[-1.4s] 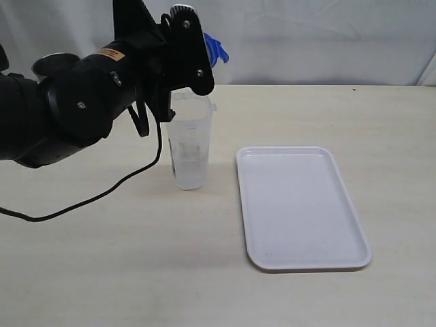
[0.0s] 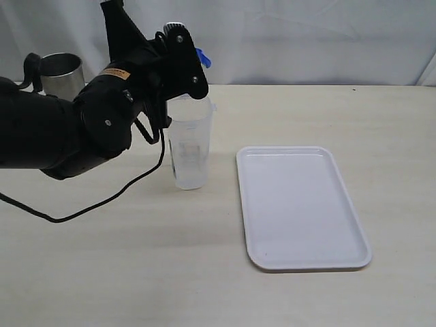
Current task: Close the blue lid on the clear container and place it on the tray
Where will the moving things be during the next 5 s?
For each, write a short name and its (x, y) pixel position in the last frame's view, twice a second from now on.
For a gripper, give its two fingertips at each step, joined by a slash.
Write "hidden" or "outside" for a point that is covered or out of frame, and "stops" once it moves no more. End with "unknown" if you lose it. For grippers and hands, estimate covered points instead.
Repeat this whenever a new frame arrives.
blue lid: (178, 55) (179, 57) (179, 59) (181, 60) (184, 60) (188, 61) (185, 61) (180, 61) (191, 57) (193, 59) (196, 64)
robot's left gripper: (161, 43)/(162, 45) (163, 42)/(164, 44) (168, 44)/(169, 47) (162, 61)/(163, 64) (161, 53)/(161, 55) (172, 51)/(173, 53) (165, 56)/(166, 58) (161, 50)/(161, 52) (174, 44)/(174, 46) (178, 49)/(179, 51) (185, 54)/(186, 56)

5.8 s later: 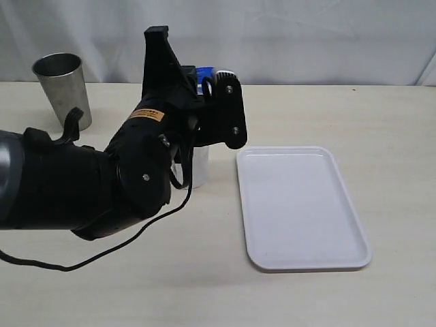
blue lid: (198, 76) (195, 84) (194, 91) (194, 94) (196, 97) (192, 96) (194, 97) (192, 97) stops
robot's left gripper: (189, 70)/(189, 73) (181, 81)/(182, 84) (185, 97)/(186, 100) (184, 102)/(185, 104) (190, 113)/(191, 115) (187, 111)/(188, 113) (184, 113)/(185, 116) (188, 117)/(189, 119) (181, 110)/(181, 112) stops

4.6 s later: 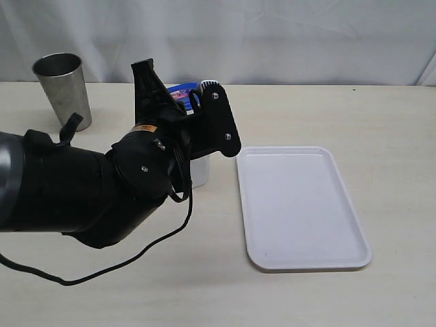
blue lid: (189, 97) (190, 98) (199, 99) (196, 95) (178, 92) hidden (203, 61) (206, 55) (208, 41) (204, 46) (200, 64)
robot's left gripper: (180, 109)/(181, 111) (181, 106)/(181, 108) (193, 112)/(194, 114) (187, 102)/(187, 105) (170, 89)/(171, 92) (155, 75)/(156, 77) (170, 52)/(170, 54) (190, 25)/(190, 27) (195, 24)/(195, 26) (201, 39)/(201, 41) (188, 48)/(188, 50)

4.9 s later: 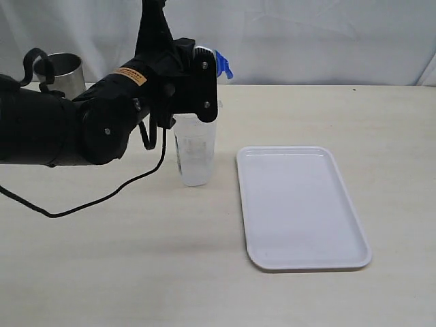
blue lid: (200, 63) (202, 69) (202, 72) (201, 81) (201, 88) (203, 94) (204, 96) (203, 97) (198, 96) stops
robot's left gripper: (191, 44)/(191, 46) (195, 54)/(195, 56) (189, 55)/(189, 58) (184, 67)/(185, 69) (188, 87)/(189, 89) (191, 98)/(191, 100) (192, 104)/(192, 106) (193, 107)/(193, 109) (186, 103)/(186, 106) (186, 106)/(186, 108) (186, 114)/(186, 117)

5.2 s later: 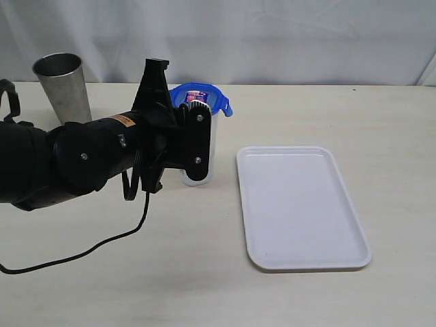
robot's left gripper: (186, 114)/(186, 117) (184, 115)/(184, 117) (184, 115)/(184, 117) (184, 105)/(183, 127) (177, 95)/(179, 134) (152, 99)/(163, 137) (117, 95)/(135, 131) (83, 108)/(83, 109) (136, 62)/(136, 62) (134, 84)/(134, 84) (168, 84)/(168, 84)
robot's right gripper: outside outside outside outside outside outside outside outside outside (344, 159)/(347, 158) (279, 180)/(281, 179)

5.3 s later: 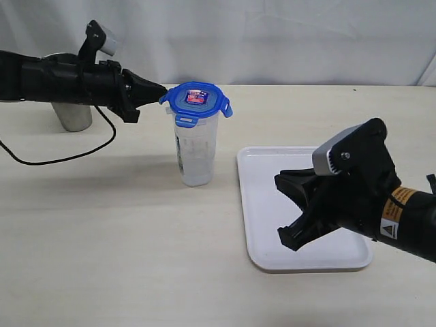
robot's left gripper: (166, 91)/(166, 91) (159, 85)/(159, 85) (159, 80)/(159, 80) (175, 90)/(175, 90) (178, 96)/(178, 96) (169, 98)/(169, 98) (168, 92)/(168, 92) (168, 79)/(168, 79) (127, 36)/(127, 36) (135, 39)/(135, 39) (158, 74)/(158, 74)
robot's right gripper: (279, 181)/(281, 179) (264, 172)/(267, 171) (251, 147)/(252, 146) (239, 150)/(240, 149) (233, 139)/(234, 138) (230, 132)/(231, 131) (230, 134)/(232, 133) (230, 140)/(232, 138) (231, 141)/(232, 140) (233, 143)/(235, 142) (234, 145)/(235, 144)

